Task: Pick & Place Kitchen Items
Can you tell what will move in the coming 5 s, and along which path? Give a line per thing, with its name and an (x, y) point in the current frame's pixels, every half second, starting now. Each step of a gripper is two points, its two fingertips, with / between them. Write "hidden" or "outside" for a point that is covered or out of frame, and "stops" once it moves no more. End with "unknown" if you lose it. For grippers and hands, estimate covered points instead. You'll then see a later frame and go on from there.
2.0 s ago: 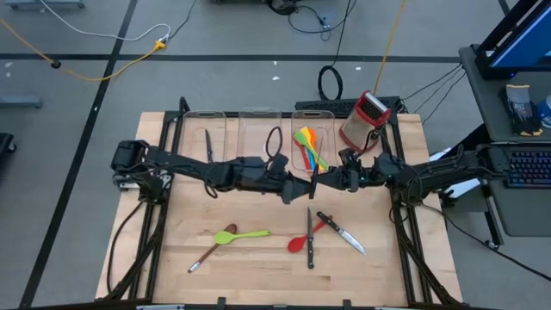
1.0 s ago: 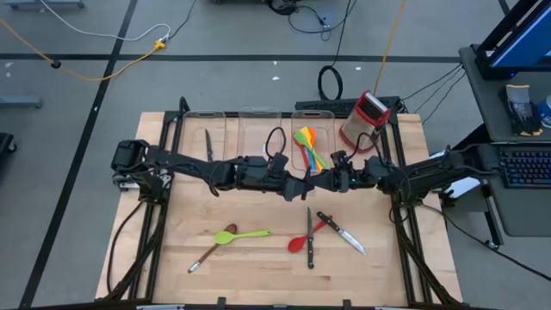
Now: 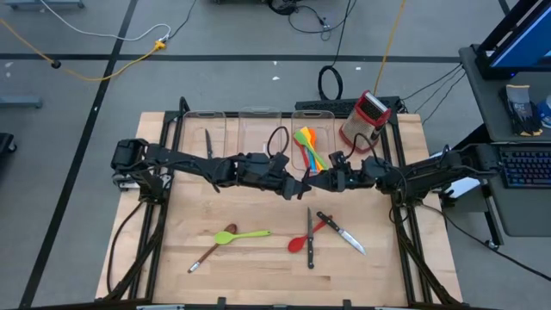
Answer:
black-handled knife: (307, 172) (295, 177) (244, 154) (208, 134) (200, 126) (200, 131) (201, 133) (206, 136) (211, 140) stops
robot's left gripper: (309, 185)/(311, 186) (297, 187)/(300, 189) (250, 159)/(254, 161) (203, 143)/(208, 143) (195, 144)/(200, 143) (198, 149)/(203, 148) (195, 151)/(200, 150) (200, 152)/(205, 152) (207, 153)/(212, 153) stops
robot's right gripper: (305, 182)/(302, 182) (304, 185)/(302, 185) (306, 183)/(303, 183) (307, 185)/(304, 183) (310, 196)/(305, 187) (311, 198)/(308, 191) (328, 189)/(326, 182) stops

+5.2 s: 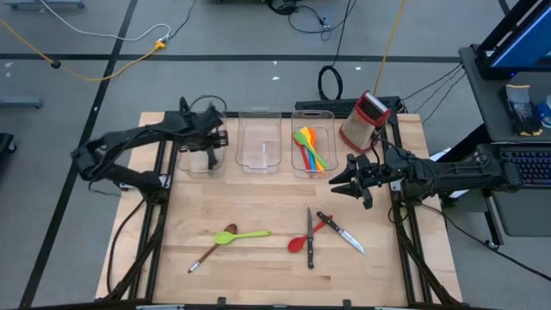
robot's left gripper: (204, 148)/(215, 146) (210, 143)/(220, 144) (229, 149)/(235, 157) (231, 159)/(236, 169) stops
robot's right gripper: (331, 189)/(329, 183) (331, 189)/(329, 184) (328, 189)/(326, 184) (326, 203)/(324, 197) (326, 216)/(324, 209) (330, 222)/(330, 215) (334, 231)/(336, 217) (335, 235)/(337, 221) (334, 236)/(338, 223) (337, 234)/(341, 223) (340, 229)/(341, 226)

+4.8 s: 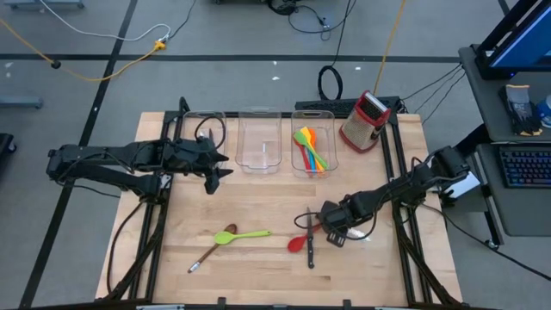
black-handled knife: (343, 227) (344, 227) (333, 216) (317, 194) (309, 174) (303, 168) (290, 168) (280, 166) (278, 166) (274, 168) (272, 169)
robot's left gripper: (229, 159)/(233, 170) (231, 158)/(234, 170) (238, 151)/(243, 159) (241, 163)/(245, 165) (259, 166)/(261, 165) (272, 173)/(274, 171) (278, 179)/(281, 176) (276, 184)/(280, 182) (276, 183)/(280, 181) (278, 187)/(281, 184) (278, 188)/(280, 187)
robot's right gripper: (340, 230)/(343, 225) (341, 230)/(343, 227) (324, 218)/(325, 215) (302, 191)/(302, 187) (300, 175)/(301, 171) (301, 168)/(301, 164) (286, 170)/(286, 167) (273, 170)/(272, 167) (272, 170)/(272, 167) (270, 173)/(269, 171) (268, 174)/(268, 172)

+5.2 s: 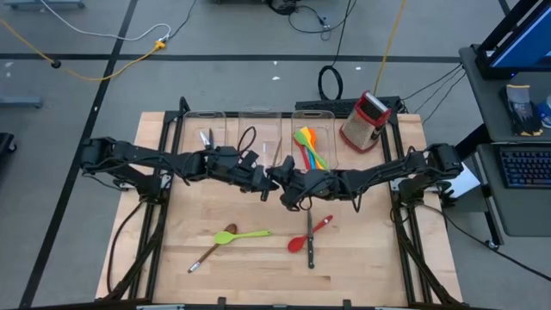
black-handled knife: (272, 169) (268, 164) (258, 156) (232, 140) (219, 140) (206, 140) (201, 142) (201, 145) (201, 148) stops
robot's left gripper: (277, 188)/(279, 187) (273, 187)/(275, 187) (266, 174)/(269, 174) (231, 154)/(234, 153) (205, 150)/(209, 149) (201, 157)/(206, 156) (201, 159)/(206, 158) (201, 162)/(205, 162) (202, 162)/(211, 161) (200, 163)/(214, 162) (201, 153)/(215, 152)
robot's right gripper: (268, 174)/(267, 171) (275, 167)/(274, 155) (287, 169)/(286, 157) (297, 174)/(297, 162) (308, 192)/(307, 177) stops

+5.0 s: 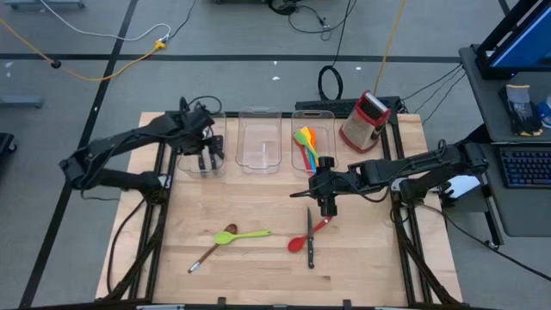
robot's left gripper: (201, 153)/(215, 152) (211, 163)/(221, 165) (223, 189)/(231, 193) (224, 196)/(233, 204) (224, 189)/(231, 199) (220, 180)/(225, 192) (220, 185)/(222, 197) (216, 189)/(218, 200) stops
robot's right gripper: (310, 195)/(310, 180) (310, 195)/(310, 180) (310, 195)/(310, 180) (310, 204)/(311, 190) (313, 222)/(316, 208) (315, 238)/(321, 228) (312, 250)/(320, 242) (309, 245)/(320, 240) (303, 248)/(314, 244) (305, 247)/(316, 241) (315, 247)/(326, 240)

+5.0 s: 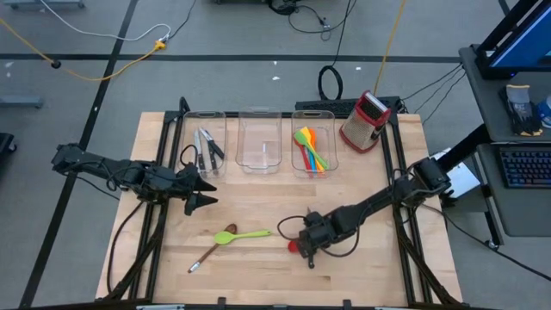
slim black-handled knife: (310, 238) (311, 237) (312, 236) (315, 234) (316, 229) (291, 207) (277, 180) (276, 166) stops
robot's left gripper: (217, 190)/(218, 201) (217, 190)/(218, 200) (217, 190)/(218, 200) (217, 190)/(218, 200) (217, 190)/(218, 200) (225, 187)/(223, 196) (242, 194)/(240, 202) (259, 193)/(260, 199) (273, 184)/(278, 190) (282, 185)/(288, 189) (285, 186)/(286, 187)
robot's right gripper: (315, 247)/(326, 240) (317, 244)/(328, 237) (329, 239)/(335, 236) (330, 239)/(333, 237) (321, 240)/(324, 239) (291, 221)/(293, 221) (276, 193)/(277, 192) (274, 179)/(275, 178) stops

